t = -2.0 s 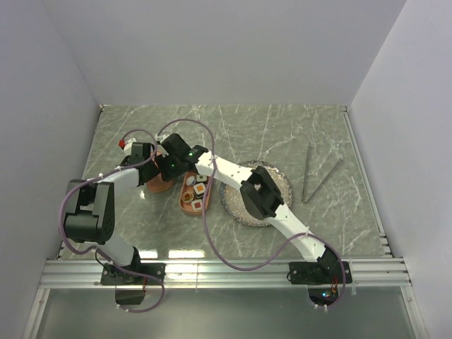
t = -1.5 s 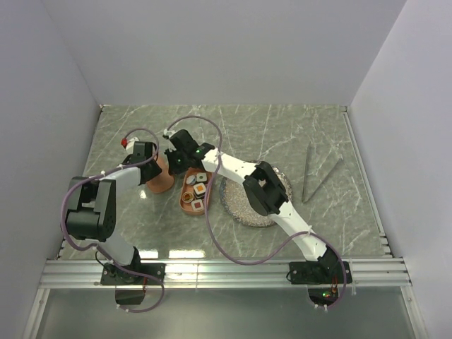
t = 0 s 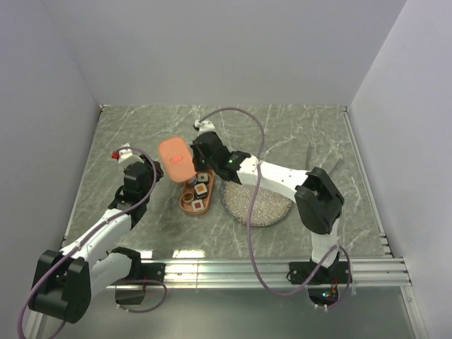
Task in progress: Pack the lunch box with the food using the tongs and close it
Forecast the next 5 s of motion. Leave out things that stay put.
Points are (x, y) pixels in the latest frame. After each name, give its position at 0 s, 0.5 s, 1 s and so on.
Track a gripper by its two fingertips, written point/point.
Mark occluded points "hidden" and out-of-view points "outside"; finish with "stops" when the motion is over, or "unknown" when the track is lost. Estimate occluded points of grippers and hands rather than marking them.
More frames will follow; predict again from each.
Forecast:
orange lunch box lid: (177, 159) (193, 172) (201, 179) (200, 181) stops
robot's left gripper: (151, 166)/(158, 162) (166, 167)/(173, 165) (176, 168)/(183, 166) (183, 168)/(190, 167) (185, 169)/(192, 167) (188, 163)/(195, 162) (182, 160)/(190, 158) (180, 168)/(192, 167) (183, 174)/(194, 174) stops
robot's right gripper: (194, 161)/(194, 161) (215, 179)/(215, 179) (216, 181)/(216, 181) (215, 184)/(215, 184) (211, 188)/(211, 188) (202, 191)/(202, 191) (207, 187)/(207, 187) (213, 180)/(219, 179) (210, 184)/(215, 183) (208, 184)/(213, 183) (209, 183)/(212, 183)

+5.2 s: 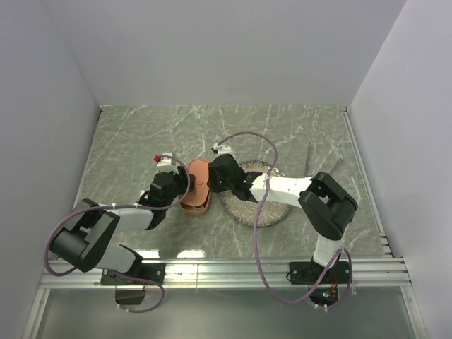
robot's left gripper: (185, 176)/(194, 176) (185, 179)/(194, 178) (185, 183)/(193, 182) (184, 186)/(192, 184) (184, 184)/(193, 183) (184, 182)/(192, 181) (183, 183)/(194, 181) (178, 183)/(189, 181) (177, 182)/(189, 180) (175, 181)/(186, 179) (160, 172)/(172, 168)
robot's right gripper: (208, 184)/(211, 184) (208, 186)/(210, 186) (208, 189)/(210, 188) (207, 191)/(210, 190) (207, 189)/(210, 189) (207, 188)/(209, 187) (206, 188)/(209, 187) (203, 187)/(208, 186) (204, 184)/(210, 183) (206, 185)/(212, 184) (218, 175)/(226, 174)

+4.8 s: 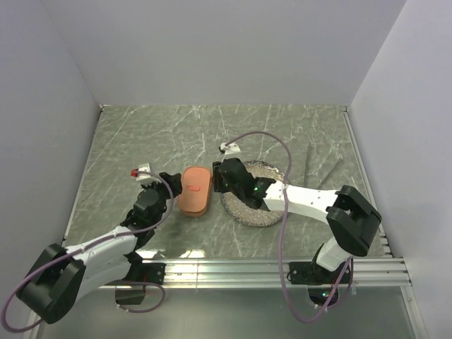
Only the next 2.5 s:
robot's left gripper: (168, 176)/(179, 173) (138, 169)/(149, 162) (110, 157)/(119, 148) (109, 152)/(119, 143) stops
robot's right gripper: (212, 180)/(219, 178) (251, 163)/(259, 163) (300, 141)/(307, 144) (311, 135)/(320, 138) (307, 139)/(316, 143) (307, 140)/(315, 143)

